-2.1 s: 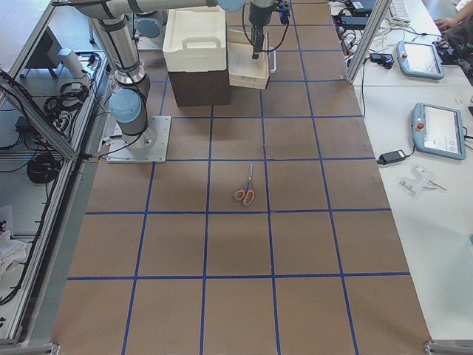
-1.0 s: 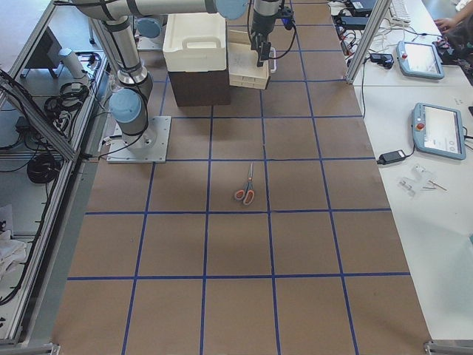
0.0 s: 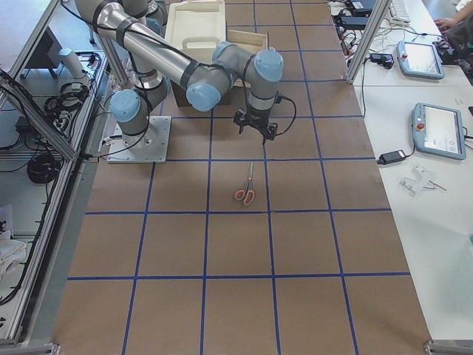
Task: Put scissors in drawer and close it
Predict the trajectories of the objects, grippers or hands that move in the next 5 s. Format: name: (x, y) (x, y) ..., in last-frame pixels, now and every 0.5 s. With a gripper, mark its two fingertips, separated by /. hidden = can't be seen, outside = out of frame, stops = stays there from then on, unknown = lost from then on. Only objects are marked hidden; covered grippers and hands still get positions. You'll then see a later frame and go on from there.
orange-handled scissors: (246, 188) (246, 188) (246, 188) (246, 188) (246, 188) (250, 187) (257, 186) (259, 160) (256, 119) (254, 78) (250, 59)
robot's right gripper: (242, 133)/(263, 143) (241, 168)/(263, 172) (242, 177)/(264, 178) (237, 184)/(258, 185) (236, 186)/(255, 188) (242, 188)/(250, 188) (249, 186)/(256, 187) (265, 164)/(273, 165) (263, 110)/(271, 110) (254, 68)/(261, 68) (249, 55)/(256, 55)

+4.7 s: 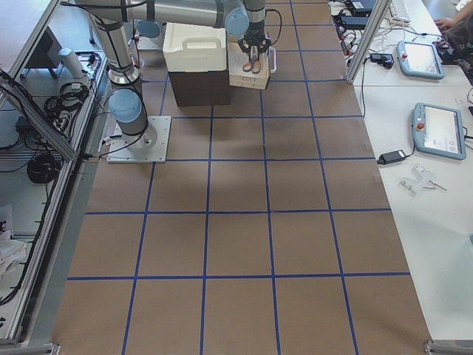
orange-handled scissors: (253, 61) (248, 58) (244, 55) (240, 60) stops
robot's left gripper: outside outside outside outside outside outside outside outside outside/(275, 6) (288, 20)/(291, 28) (295, 37)/(298, 47)
robot's right gripper: (251, 60)/(258, 61) (247, 53)/(254, 53) (242, 55)/(248, 55) (238, 59)/(244, 60) (238, 61)/(244, 61) (237, 57)/(248, 58) (244, 51)/(256, 52) (249, 53)/(262, 57) (253, 50)/(263, 59) (261, 39)/(267, 53) (258, 43)/(259, 58)

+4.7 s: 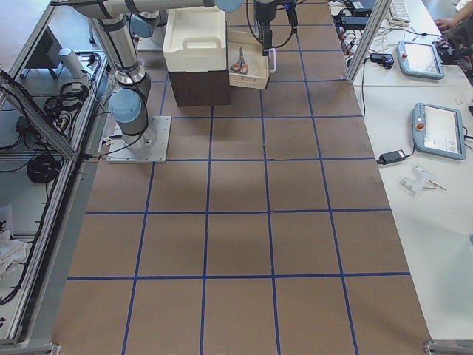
orange-handled scissors: (239, 63) (239, 63) (239, 63) (239, 63) (239, 63) (238, 63) (238, 63) (234, 62) (229, 61) hidden hidden
wooden drawer with white handle: (248, 59) (248, 59) (248, 59) (248, 59) (248, 59) (247, 59) (247, 58) (243, 57) (238, 56) (230, 56) (222, 56)
robot's left gripper: (292, 27)/(296, 36) (295, 42)/(298, 52) (291, 55)/(295, 66) (284, 69)/(287, 81) (278, 72)/(281, 84) (274, 72)/(276, 84) (273, 71)/(275, 83) (271, 67)/(273, 79) (265, 62)/(267, 74) (257, 59)/(258, 71) (251, 54)/(251, 67)
robot's right gripper: (261, 41)/(265, 56) (257, 44)/(257, 59) (258, 46)/(258, 61) (258, 46)/(260, 62) (258, 48)/(261, 63) (258, 49)/(261, 64) (258, 48)/(261, 63) (258, 48)/(261, 64) stops

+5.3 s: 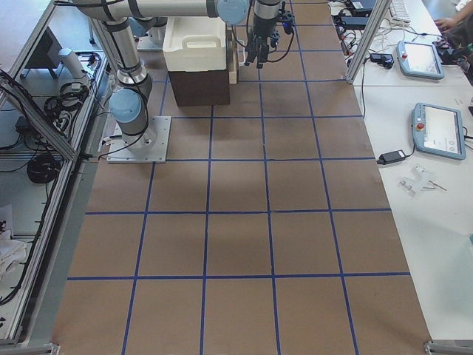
robot's left gripper: (247, 52)/(247, 65) (241, 51)/(241, 64) (238, 50)/(238, 63) (234, 49)/(234, 63) (231, 46)/(231, 59) (238, 37)/(239, 49) (247, 19)/(250, 29) (258, 12)/(262, 20) outside/(258, 0) outside outside

